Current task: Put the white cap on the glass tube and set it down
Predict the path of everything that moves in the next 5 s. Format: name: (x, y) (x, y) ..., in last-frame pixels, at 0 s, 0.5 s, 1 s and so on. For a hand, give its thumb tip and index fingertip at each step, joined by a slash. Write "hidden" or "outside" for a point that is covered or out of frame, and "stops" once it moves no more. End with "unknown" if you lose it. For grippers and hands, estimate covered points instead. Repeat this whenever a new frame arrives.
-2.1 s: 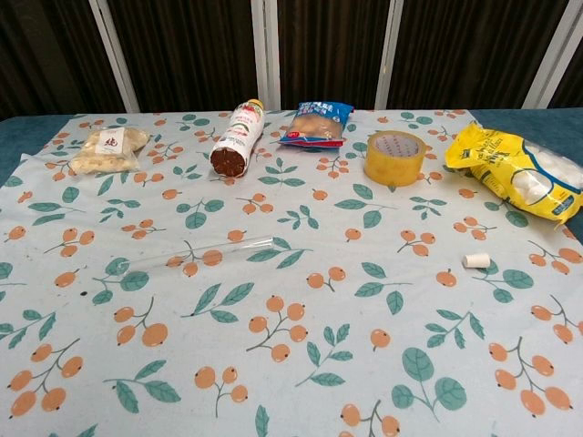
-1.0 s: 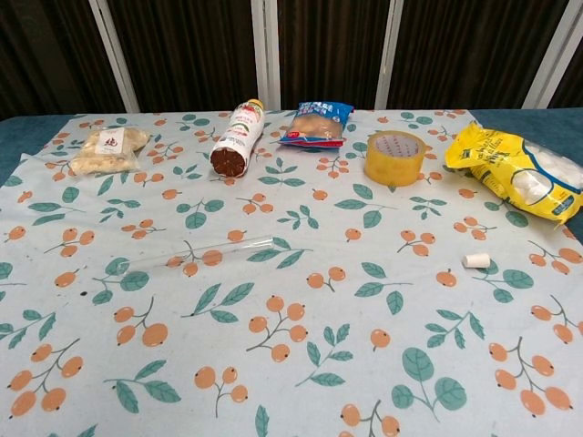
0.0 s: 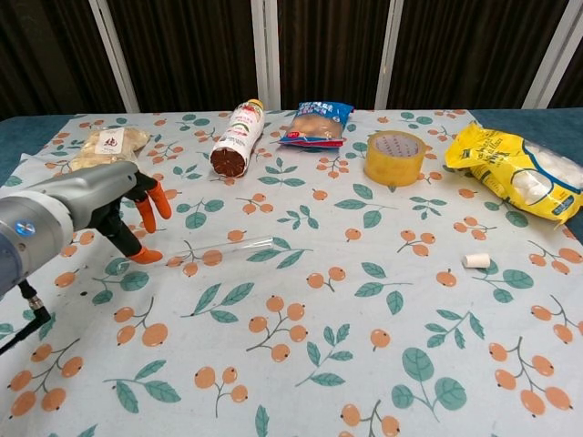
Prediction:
clear glass test tube: (196, 254) (196, 254) (196, 255) (197, 258) (195, 254) (185, 227) (181, 188) (180, 144) (162, 97) (167, 86) (163, 93)
left robot hand: (160, 256)/(168, 217) (185, 265)/(188, 236) (189, 268)/(188, 246) (191, 270)/(188, 256) (190, 266)/(187, 251) (179, 239)/(178, 221) (172, 200)/(173, 182) (168, 158)/(170, 139) (150, 114)/(151, 94) (151, 104)/(153, 84) (149, 110)/(152, 90)
right robot hand: outside outside outside outside outside outside outside outside (558, 229)/(540, 178) (511, 269)/(495, 229) (503, 273)/(490, 238)

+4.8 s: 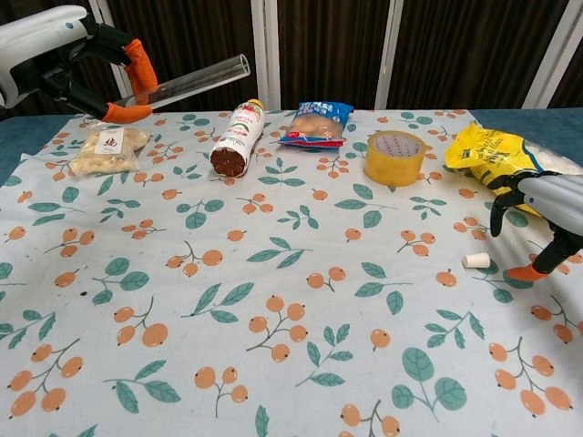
clear glass test tube: (165, 93) (161, 94) (160, 95) (158, 96) (156, 93) (180, 95) (212, 97) (234, 106) (238, 106) (238, 95) (251, 103)
white cap: (476, 261) (476, 261) (476, 261) (476, 262) (474, 261) (477, 213) (478, 145) (473, 78) (419, 44) (382, 58) (368, 54)
left robot hand: (150, 110)/(153, 90) (147, 111)/(150, 91) (145, 112)/(148, 92) (143, 111)/(146, 92) (142, 109)/(144, 90) (164, 113)/(166, 94) (195, 118)/(195, 98) (220, 128)/(217, 108) (224, 125)/(221, 106) (227, 113)/(224, 96) (240, 120)/(236, 105)
right robot hand: (508, 272)/(495, 235) (494, 273)/(482, 243) (487, 271)/(479, 247) (486, 272)/(480, 253) (482, 271)/(478, 253) (484, 223)/(480, 204) (486, 157)/(484, 136) (479, 91)/(479, 67) (428, 54)/(420, 31) (393, 67)/(381, 46) (378, 63)/(367, 41)

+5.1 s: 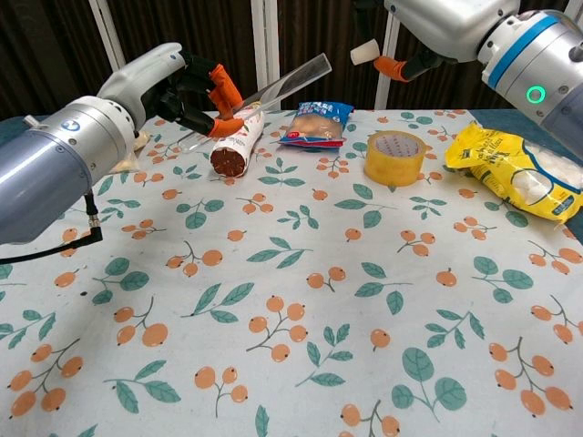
clear glass test tube: (254, 105) (258, 104) (261, 107) (266, 107) (270, 111) (274, 107) (278, 106) (281, 106) (284, 106) (285, 105) (280, 111)
white cap: (365, 53) (362, 46) (362, 54) (358, 61) (357, 65) (357, 64) (361, 61) (361, 62) (362, 62) (364, 65) (361, 84)
left robot hand: (242, 122)/(239, 106) (247, 121)/(242, 106) (251, 126)/(246, 109) (256, 126)/(251, 109) (259, 128)/(254, 111) (263, 125)/(259, 108) (265, 125)/(261, 108) (270, 123)/(264, 107) (274, 123)/(268, 107) (275, 121)/(269, 106) (273, 125)/(267, 109)
right robot hand: (375, 62)/(364, 40) (373, 57)/(362, 35) (372, 64)/(360, 42) (369, 71)/(357, 49) (365, 71)/(353, 52) (363, 73)/(354, 52) (368, 69)/(357, 49) (367, 70)/(357, 50) (368, 70)/(356, 50) (369, 75)/(358, 53) (377, 81)/(354, 46)

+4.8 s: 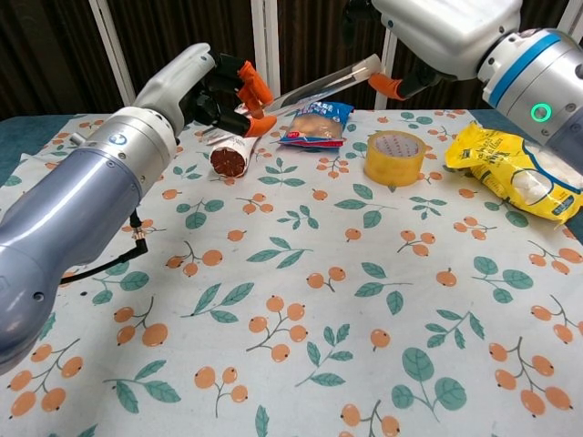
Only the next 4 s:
clear glass test tube: (285, 104) (273, 123) (265, 148) (260, 186) (253, 220) (242, 239) (230, 253) (224, 259) (224, 260)
white cap: (367, 68) (351, 109) (340, 147) (335, 184) (325, 218) (315, 233) (305, 243) (302, 246) (302, 246)
left robot hand: (275, 119)/(270, 103) (269, 134)/(264, 118) (265, 157)/(259, 140) (260, 196)/(255, 178) (251, 229)/(247, 212) (237, 249)/(233, 232) (221, 261)/(219, 240) (198, 250)/(201, 198) (115, 206)/(126, 112)
right robot hand: (370, 79)/(348, 46) (387, 83)/(362, 48) (406, 83)/(380, 46) (421, 77)/(396, 41) (422, 74)/(399, 38) (423, 76)/(400, 40) (424, 78)/(400, 40) (429, 75)/(403, 31) (523, 77)/(500, 28)

